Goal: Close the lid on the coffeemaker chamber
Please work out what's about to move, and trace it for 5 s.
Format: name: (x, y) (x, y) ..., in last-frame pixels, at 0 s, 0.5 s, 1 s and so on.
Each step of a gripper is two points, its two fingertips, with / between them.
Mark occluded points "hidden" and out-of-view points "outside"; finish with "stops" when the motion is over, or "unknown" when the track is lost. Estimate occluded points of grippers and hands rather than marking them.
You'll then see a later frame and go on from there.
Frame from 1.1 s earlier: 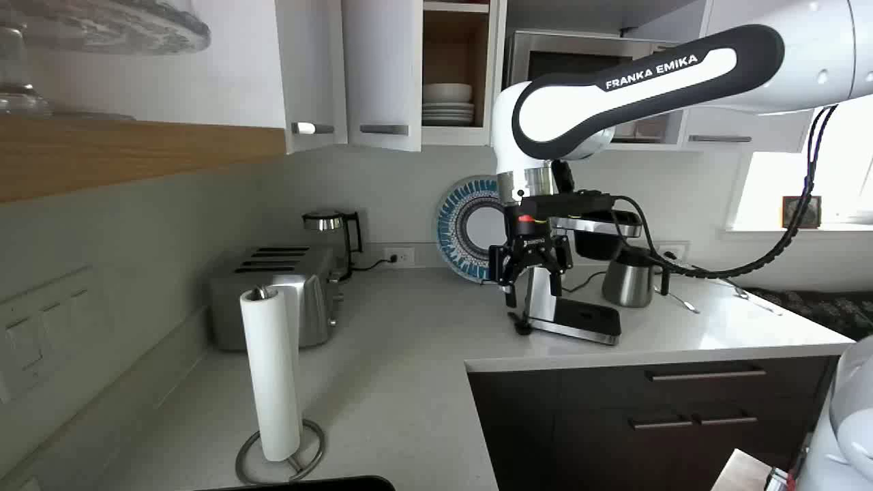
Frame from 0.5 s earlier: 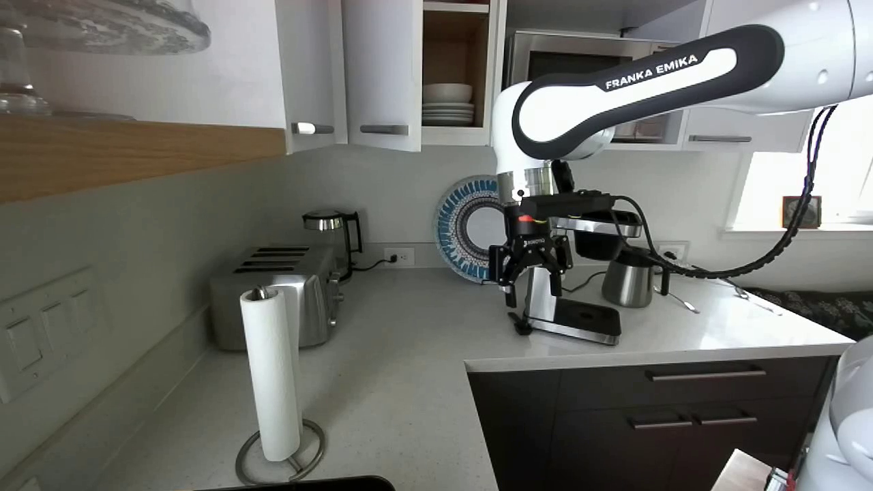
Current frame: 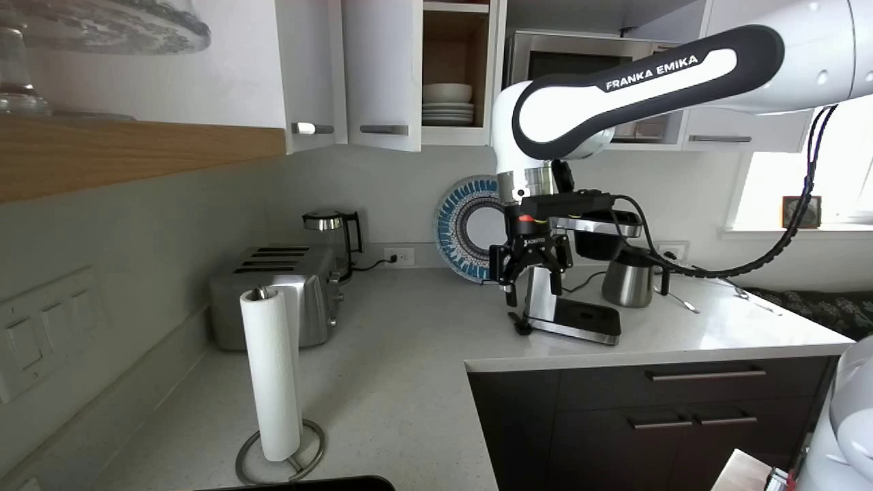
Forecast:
black coffeemaker lid: (562, 179) (562, 179) (562, 179) (562, 179) (562, 179) (562, 179) (562, 179) (562, 179) (563, 178) (567, 180) (581, 192)
gripper: (556, 295)/(515, 306) (566, 249)/(535, 271) (542, 213)/(521, 240) (551, 194)/(538, 223) (550, 192)/(538, 221) (542, 170)/(532, 198) (527, 170)/(522, 183) (528, 167)/(528, 167) (542, 159)/(542, 159) (549, 153)/(549, 154) (566, 152)/(566, 152)

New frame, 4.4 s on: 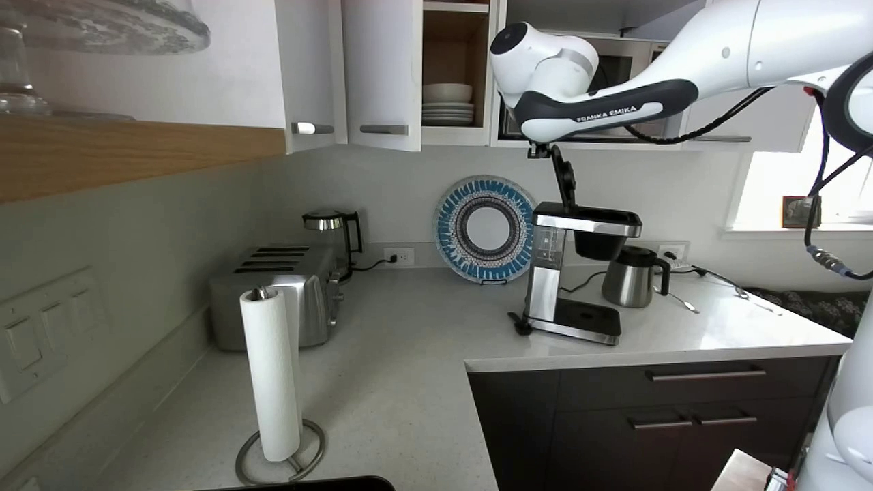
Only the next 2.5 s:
black coffeemaker lid: (565, 177) (578, 190) (592, 203) (603, 213) stops
gripper: (547, 154)/(547, 154) (563, 152)/(562, 152) (579, 156)/(579, 156) (593, 175)/(592, 176) (598, 184)/(588, 198) (617, 160)/(588, 180)

